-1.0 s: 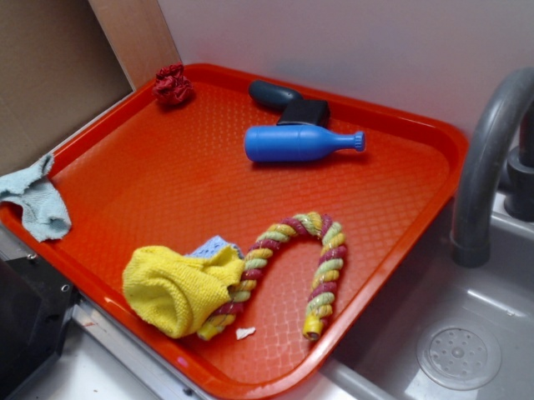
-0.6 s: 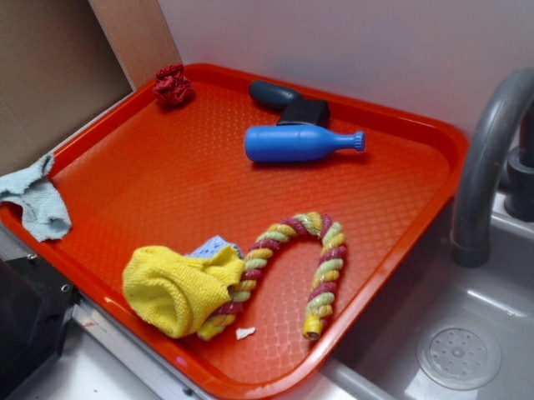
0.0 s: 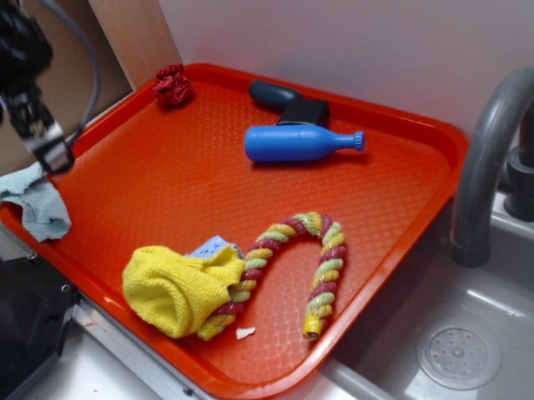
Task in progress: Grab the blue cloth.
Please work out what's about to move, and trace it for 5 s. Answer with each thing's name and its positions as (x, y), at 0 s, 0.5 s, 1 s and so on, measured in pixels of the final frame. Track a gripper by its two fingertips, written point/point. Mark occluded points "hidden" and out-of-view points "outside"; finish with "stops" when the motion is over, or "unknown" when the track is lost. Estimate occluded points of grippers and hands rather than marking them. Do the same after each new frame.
robot's right gripper: (41, 112)/(66, 143) (41, 178)/(64, 214) (38, 189)/(59, 214) (36, 172)/(47, 182) (16, 129)/(34, 153) outside/(1, 175) outside/(3, 183) outside/(18, 185) (0, 172)/(16, 186) outside/(5, 159) outside/(19, 183)

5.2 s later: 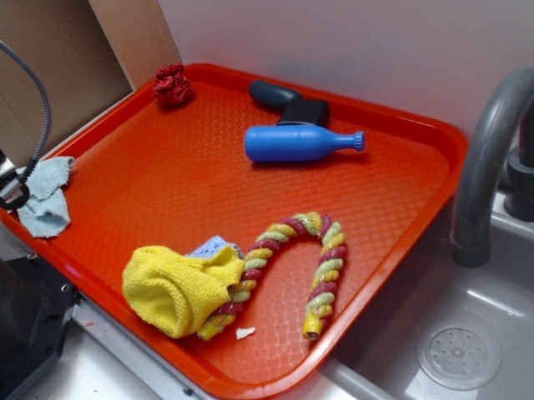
light blue cloth: (36, 195) (36, 195) (36, 195) (36, 195) (37, 195) (35, 192) (34, 190) (34, 190) (37, 191) (42, 194) (55, 197)
robot's right gripper: outside/(21, 183) outside/(21, 183) (21, 155)/(51, 185) (42, 179)/(68, 213) (42, 187)/(64, 216) outside/(8, 193) outside/(3, 181) outside/(12, 187) outside/(20, 182) (13, 182)/(39, 198) (38, 188)/(52, 199)

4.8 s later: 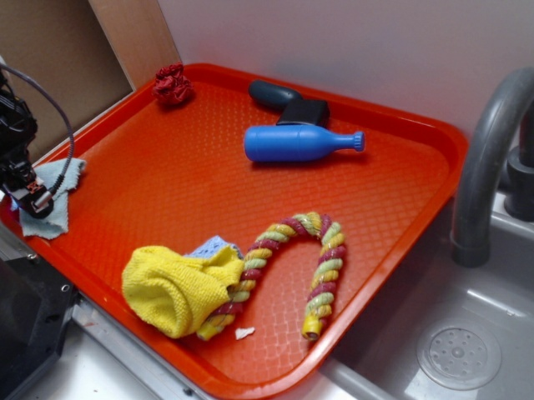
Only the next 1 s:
light blue cloth: (46, 195) (71, 180) (107, 90)
robot's right gripper: (25, 187)/(44, 200) (66, 170)/(74, 178) (62, 57)/(72, 63)

